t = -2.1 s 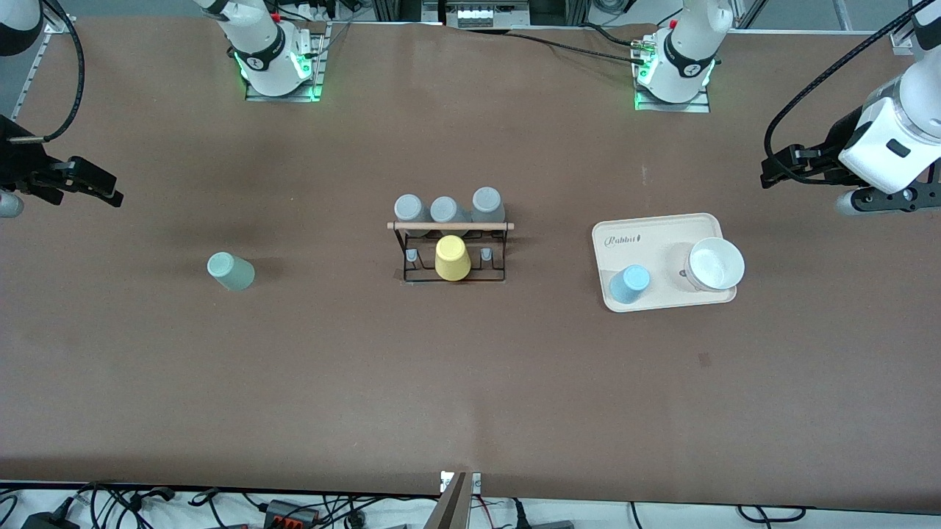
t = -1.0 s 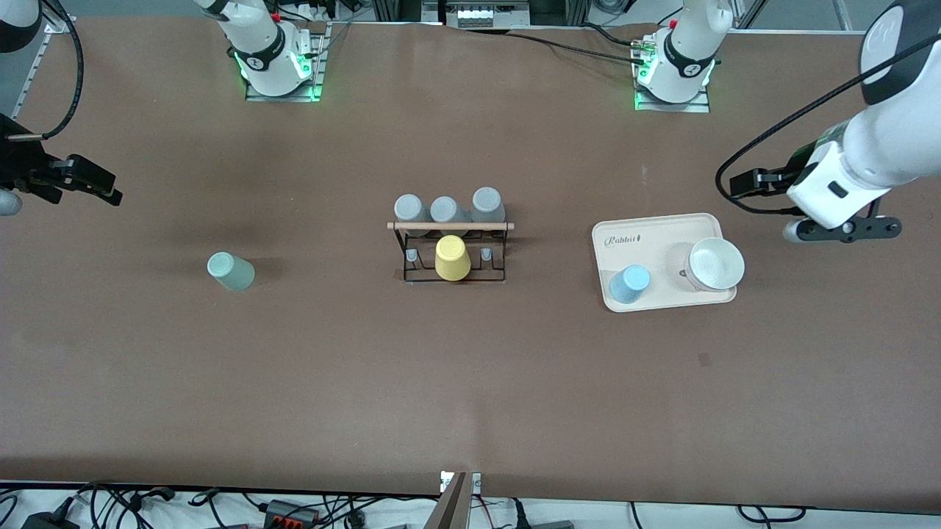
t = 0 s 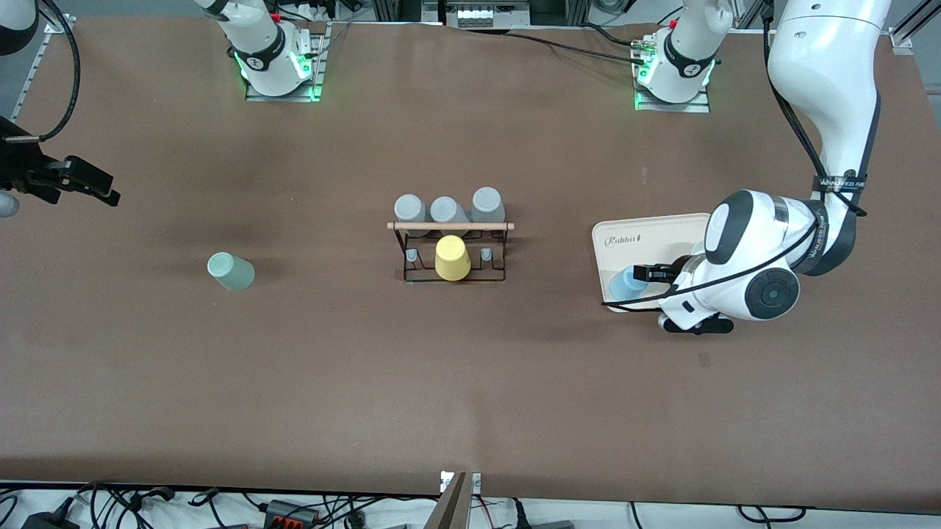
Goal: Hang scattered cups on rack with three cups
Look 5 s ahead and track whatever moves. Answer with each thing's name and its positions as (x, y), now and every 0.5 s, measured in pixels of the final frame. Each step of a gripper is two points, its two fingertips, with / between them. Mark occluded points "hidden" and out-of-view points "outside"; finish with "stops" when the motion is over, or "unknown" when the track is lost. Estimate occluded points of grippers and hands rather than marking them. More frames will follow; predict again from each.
light blue cup: (629, 284) (629, 284) (629, 284) (628, 284) (626, 286) (601, 284) (569, 281) (544, 277) (523, 274) (504, 270) (499, 266)
robot's left gripper: (640, 270)/(681, 270) (622, 277)/(662, 278) (612, 278)/(651, 279) (616, 275)/(644, 276) (615, 277)/(642, 279) (606, 222)/(638, 225) (560, 226)/(592, 230) (528, 267)/(559, 268) (501, 254)/(531, 254) (493, 252)/(523, 252) (488, 250)/(517, 250)

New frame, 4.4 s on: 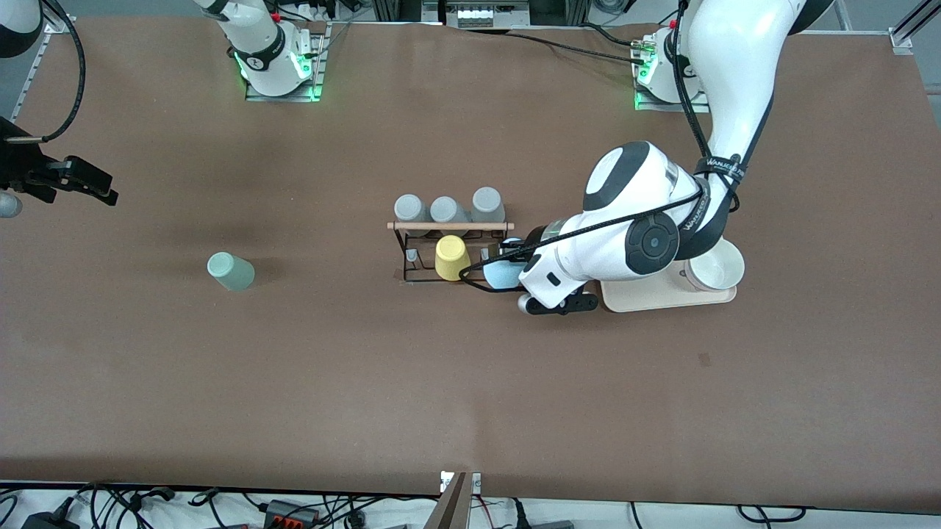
light blue cup: (504, 270) (499, 266) (494, 262) stops
robot's left gripper: (493, 252)/(523, 251) (488, 250)/(517, 250) (484, 246)/(513, 246) (482, 244)/(511, 244) (478, 242)/(513, 243) (486, 250)/(530, 249) (588, 259)/(639, 254) (693, 232)/(744, 217) (737, 229)/(790, 211) (724, 198)/(780, 186) (737, 192)/(793, 190)
robot's right gripper: (56, 198)/(112, 200) (61, 200)/(117, 202) (61, 199)/(118, 201) (62, 199)/(118, 201) (63, 200)/(119, 202) (63, 200)/(119, 202) (89, 209)/(142, 209) (137, 242)/(186, 241) (175, 264)/(218, 263) (186, 269)/(226, 269) (191, 278)/(231, 278)

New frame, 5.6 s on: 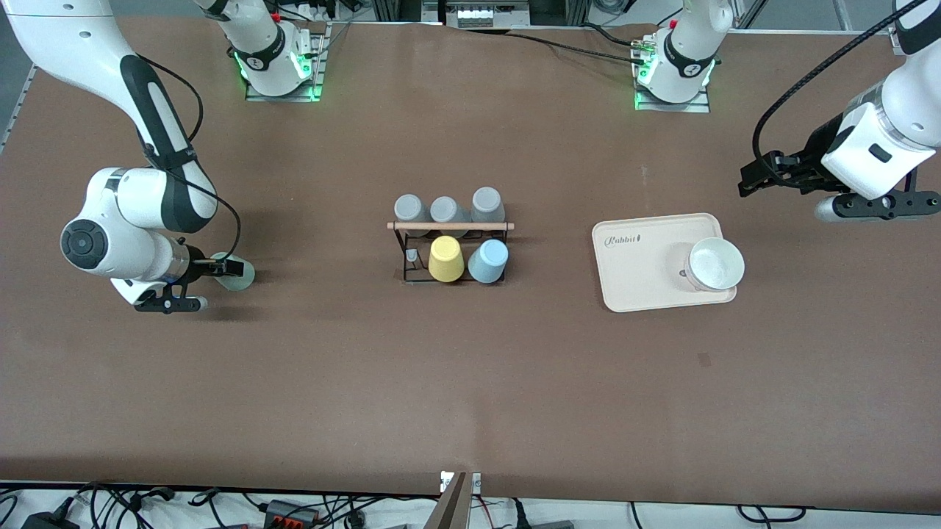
mint green cup: (231, 270) (231, 270) (252, 271) (284, 273) (317, 274) (365, 262) (385, 259) (397, 260) (409, 260) stops
robot's right gripper: (200, 271)/(238, 272) (203, 269)/(241, 269) (211, 271)/(237, 271) (224, 284)/(254, 279) (291, 273)/(323, 266) (340, 253)/(372, 253) (383, 242)/(414, 245) (386, 243)/(416, 247) (391, 249)/(420, 253) (391, 253)/(423, 258) (369, 252)/(412, 260)

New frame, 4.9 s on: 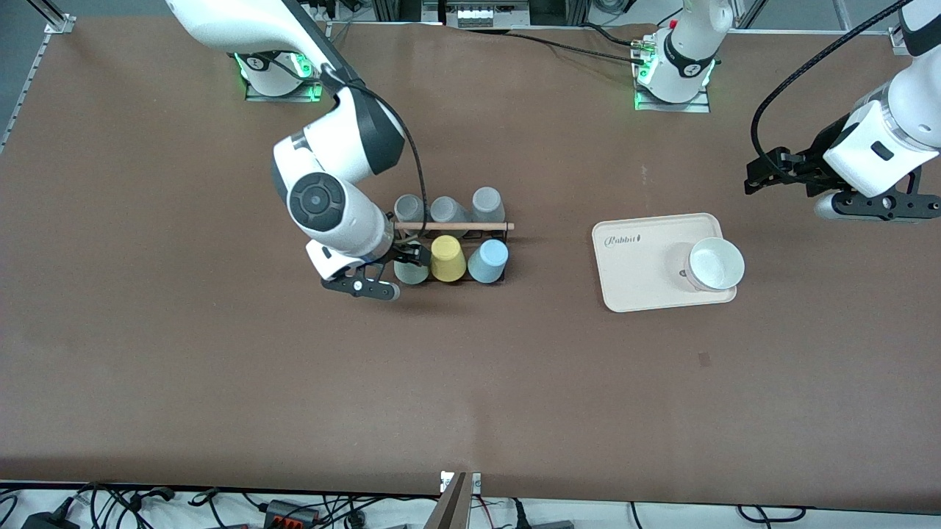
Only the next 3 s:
robot's right gripper: (375, 253)/(418, 261) (289, 254)/(338, 264) (187, 269)/(237, 280) (67, 266)/(125, 269) (29, 245)/(91, 246) (57, 222)/(115, 223) (65, 212)/(121, 213)

